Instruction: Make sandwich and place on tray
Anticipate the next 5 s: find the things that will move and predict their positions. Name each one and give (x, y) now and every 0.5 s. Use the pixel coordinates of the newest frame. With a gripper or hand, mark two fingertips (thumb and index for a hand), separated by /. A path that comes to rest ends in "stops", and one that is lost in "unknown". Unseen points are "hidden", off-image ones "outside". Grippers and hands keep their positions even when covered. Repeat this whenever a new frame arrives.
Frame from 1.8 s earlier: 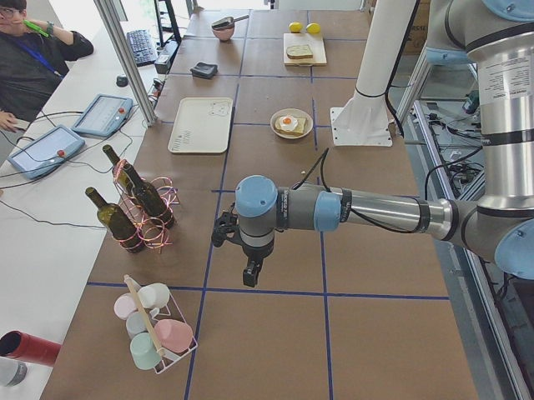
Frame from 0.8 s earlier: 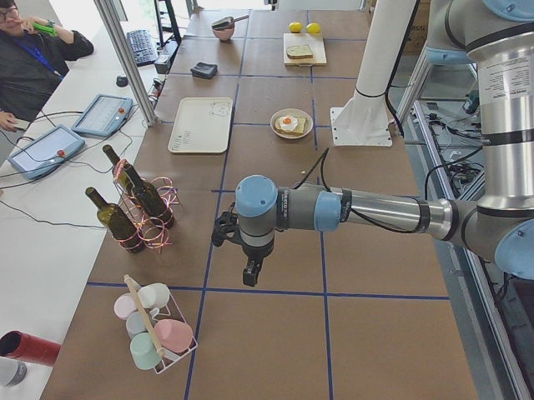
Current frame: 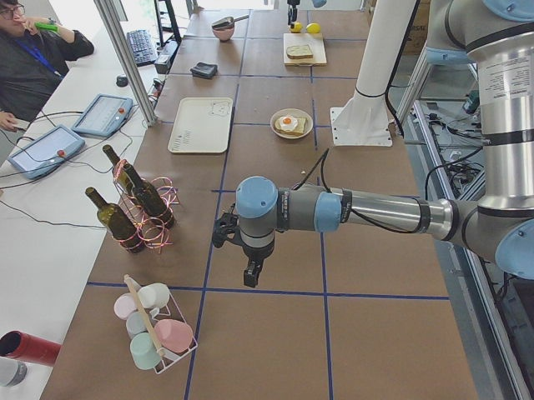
plain bread slice: (300, 52) (300, 52) (300, 52) (300, 52) (300, 52) (299, 51) (299, 50) (298, 49) (286, 55) (273, 60) (267, 69)
hand on the right: (30, 29)/(16, 25) (29, 30)/(15, 26) (28, 31)/(14, 27) (29, 32)/(16, 28) (31, 33)/(22, 29) (32, 34)/(24, 31) (31, 35)/(24, 35) (31, 36)/(24, 39) (30, 37)/(24, 41) stops
robot's right gripper: (294, 33)/(291, 30) (296, 43)/(294, 40) (300, 49)/(298, 46) (303, 52)/(300, 50) (303, 53)/(302, 51) (303, 53)/(303, 52) (303, 52)/(303, 51) (302, 48)/(302, 48) (295, 48)/(295, 48) (279, 51)/(279, 51) (270, 69)/(270, 69)

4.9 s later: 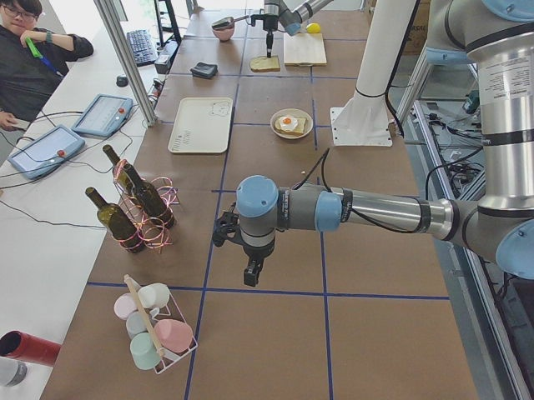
plain bread slice: (264, 63) (274, 85) (283, 106) (292, 117) (290, 118) (290, 118) (290, 118) (290, 118) hidden hidden hidden
hand on the right: (28, 38)/(23, 45) (30, 40)/(25, 46) (32, 41)/(27, 47) (27, 42)/(15, 44) (26, 39)/(14, 40) (24, 38)/(12, 35) (23, 38)/(8, 28) (25, 40)/(9, 30) (24, 41)/(10, 34) stops
robot's left gripper: (254, 281)/(265, 253) (254, 282)/(265, 254) (254, 283)/(265, 254) (254, 283)/(265, 254) (254, 283)/(265, 254) (254, 282)/(265, 253) (240, 263)/(254, 236) (207, 222)/(226, 200) (224, 175)/(242, 156) (254, 139)/(262, 119) (273, 137)/(275, 121)
robot's right gripper: (271, 62)/(271, 62) (273, 84)/(273, 84) (292, 102)/(292, 102) (300, 113)/(300, 113) (297, 113)/(297, 113) (288, 105)/(289, 102) (268, 82)/(269, 76) (257, 46)/(255, 39) (268, 16)/(263, 8) (283, 11)/(279, 5) (284, 10)/(280, 4)

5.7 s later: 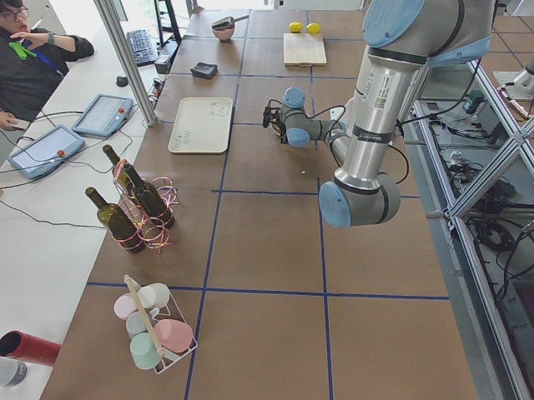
plain bread slice: hidden hidden (288, 117) (284, 114) (275, 110) (238, 105) (215, 104) (208, 108) (202, 113) stops
round plate with egg-topped toast: (291, 123) (291, 123) (290, 122) (285, 119) (277, 116) (240, 111) (216, 109) (209, 114) (203, 118) stops
robot's left gripper: (282, 143)/(283, 134) (287, 142)/(288, 137) (289, 140)/(290, 137) (290, 135)/(290, 134) (277, 130)/(277, 130) (243, 124)/(243, 123) (210, 120)/(210, 119) (198, 128)/(198, 128) (200, 134)/(200, 132) (197, 134)/(199, 121) (201, 134)/(206, 117)

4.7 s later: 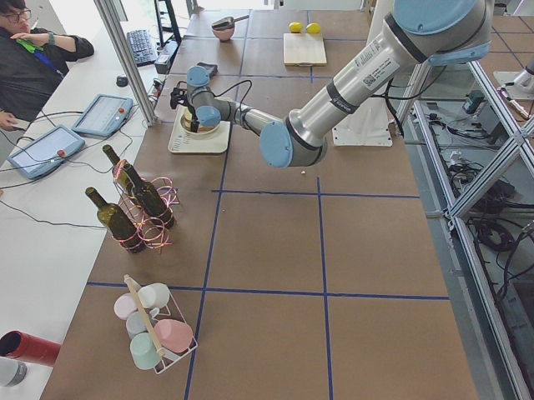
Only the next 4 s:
hand on the right: (24, 41)/(11, 37) (24, 41)/(11, 38) (24, 40)/(13, 39) (24, 39)/(16, 40) (28, 34)/(22, 36) (31, 29)/(26, 29) (33, 20)/(27, 17) (35, 14)/(28, 7) (28, 39)/(20, 37)
robot's left gripper: (196, 132)/(200, 115) (206, 139)/(214, 122) (202, 178)/(216, 162) (228, 259)/(240, 235) (257, 293)/(264, 264) stops

